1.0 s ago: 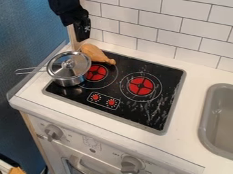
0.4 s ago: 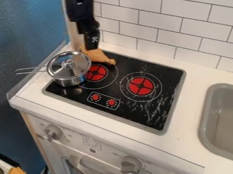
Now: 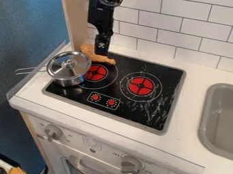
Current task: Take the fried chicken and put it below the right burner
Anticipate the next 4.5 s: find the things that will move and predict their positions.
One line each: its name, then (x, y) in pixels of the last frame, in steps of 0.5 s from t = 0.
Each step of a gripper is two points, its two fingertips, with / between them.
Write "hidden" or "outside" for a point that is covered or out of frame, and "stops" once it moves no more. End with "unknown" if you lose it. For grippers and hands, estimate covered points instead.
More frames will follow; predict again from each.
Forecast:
toy chicken drumstick: (96, 54) (96, 54) (96, 54) (94, 55) (93, 56) (105, 41) (122, 44) (141, 78) (140, 94) (132, 103)
black robot gripper: (100, 54)/(106, 52) (101, 65)/(108, 58) (99, 67)/(111, 57) (104, 69)/(112, 63) (106, 69)/(112, 65) (119, 56)/(126, 52) (135, 66)/(144, 60) (148, 108)/(161, 104) (148, 122)/(161, 117) (143, 125)/(157, 116)

